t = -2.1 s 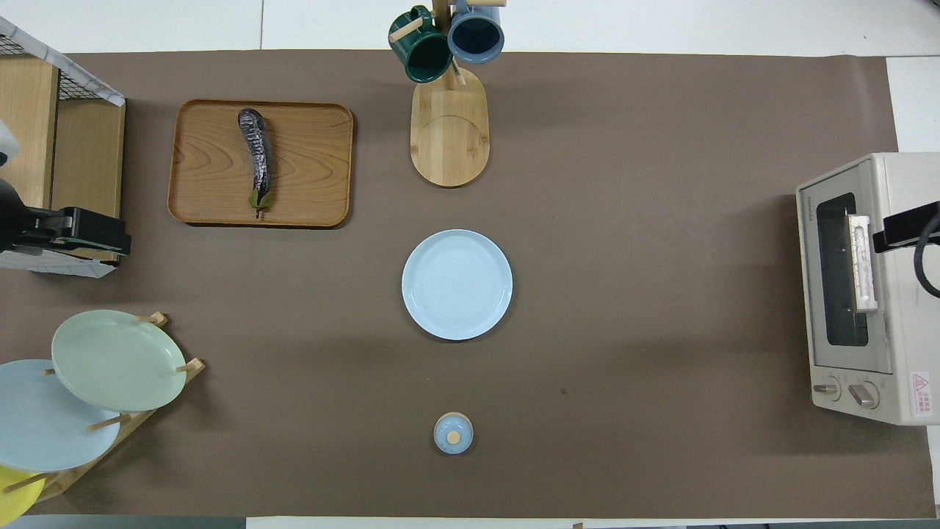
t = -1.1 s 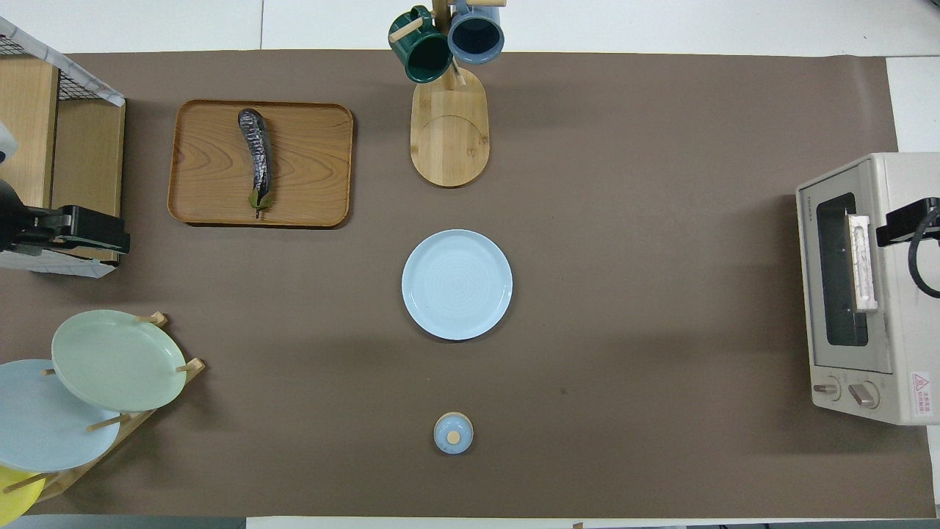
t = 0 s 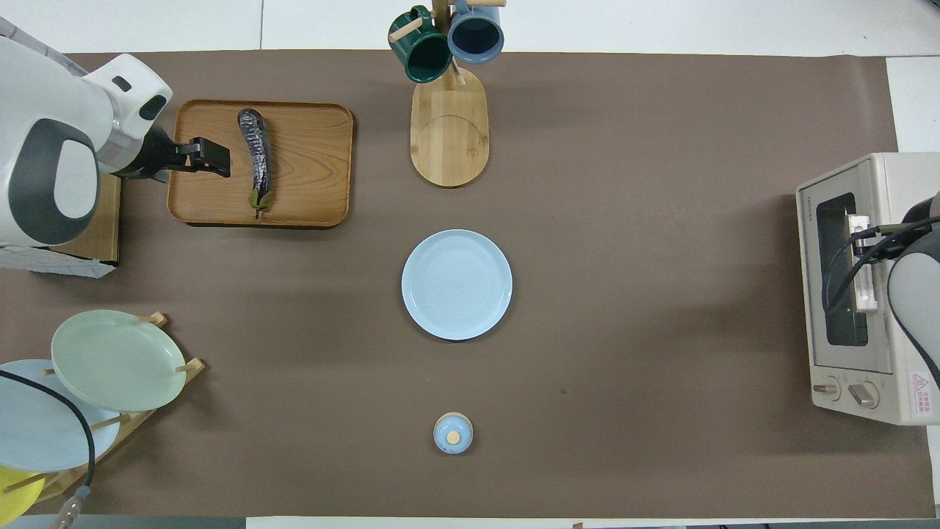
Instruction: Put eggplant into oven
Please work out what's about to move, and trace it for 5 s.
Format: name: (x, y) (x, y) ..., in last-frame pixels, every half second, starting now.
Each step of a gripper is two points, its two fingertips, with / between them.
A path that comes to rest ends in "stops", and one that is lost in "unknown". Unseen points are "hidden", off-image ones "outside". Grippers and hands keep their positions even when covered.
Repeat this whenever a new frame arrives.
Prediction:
dark purple eggplant: (257, 159) (257, 159) (257, 159) (258, 159) (256, 157) (277, 175) (370, 245) (443, 281) (451, 282) stops
oven door with glass window: (844, 267) (844, 267) (825, 268) (794, 271) (767, 274) stops
robot's left gripper: (228, 165)/(172, 171) (265, 159)/(214, 160) (277, 161)/(229, 161) (274, 164)/(243, 164) (264, 162)/(250, 163) (270, 174)/(254, 177) (391, 248)/(375, 250) (455, 283)/(440, 284) (467, 285)/(441, 287) (419, 236)/(364, 246) (291, 195)/(234, 200)
robot's right gripper: (869, 259)/(868, 259) (862, 265)/(861, 265) (823, 265)/(822, 265) (750, 268)/(750, 268) (710, 272)/(709, 272) (702, 267)/(701, 267) (688, 259)/(687, 259) (695, 240)/(694, 240) (711, 251)/(690, 252) (678, 237)/(656, 238) (510, 272)/(486, 272)

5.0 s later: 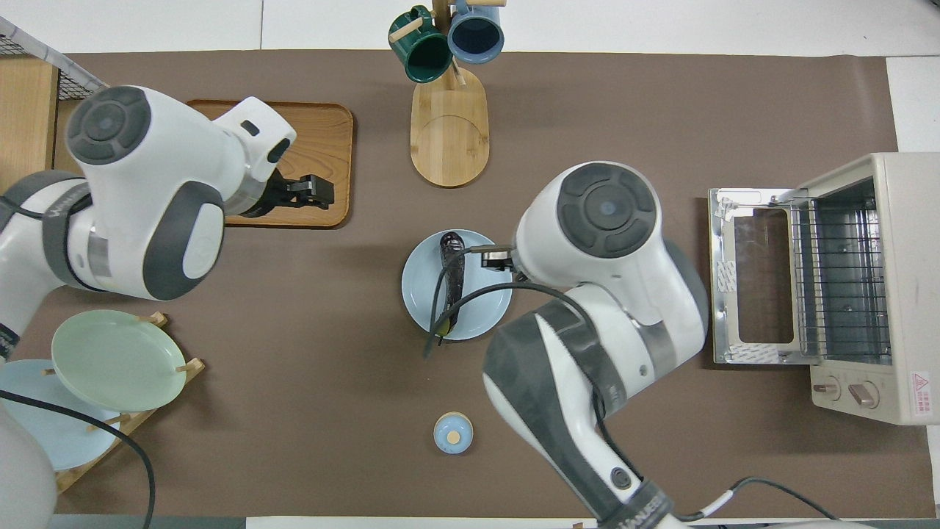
dark purple eggplant: (451, 282) hidden (451, 282) (452, 282) (479, 273) hidden hidden hidden hidden hidden hidden
light blue plate: (457, 284) (457, 284) (457, 284) (458, 283) (483, 279) hidden hidden (839, 271) (833, 272) hidden (844, 279)
robot's left gripper: (297, 196)/(240, 201) (200, 193)/(137, 194) (153, 231)/(78, 230) (152, 251)/(75, 250) (144, 242)/(65, 240) stops
robot's right gripper: (515, 271)/(491, 271) (410, 278)/(387, 279) (410, 287)/(388, 290) (410, 293)/(401, 294) (449, 278)/(447, 278) (628, 253)/(627, 253) (787, 274)/(785, 274) (787, 279)/(785, 280) (804, 271)/(762, 276) (708, 247)/(691, 247) (698, 257)/(697, 257)

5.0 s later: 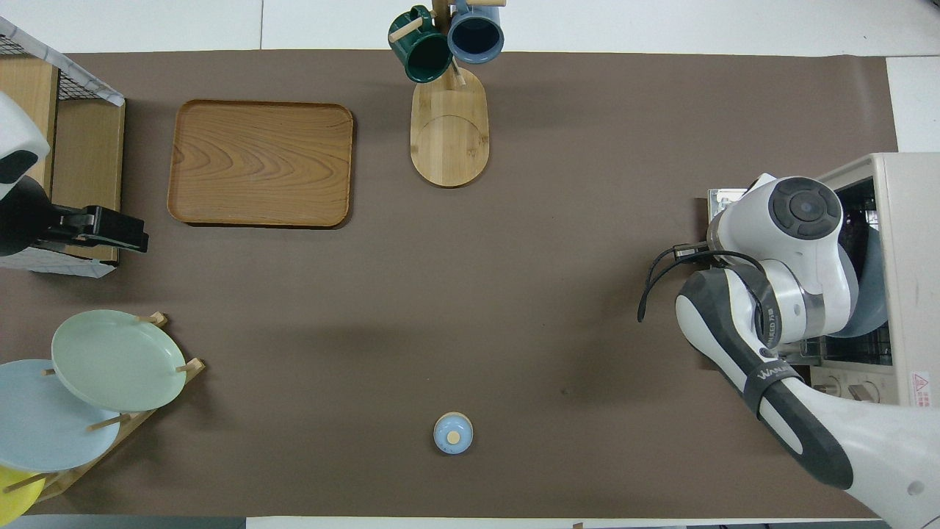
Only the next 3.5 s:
light blue plate: (843, 279) (855, 279) hidden (886, 275) stops
oven door with glass window: (761, 275) (773, 272) (814, 269) (839, 268) stops
robot's right gripper: (696, 257)/(696, 257) (728, 252)/(727, 253) (821, 244)/(820, 244) (913, 237)/(879, 242) outside/(885, 238) outside/(884, 246) outside/(893, 244) outside/(893, 241)

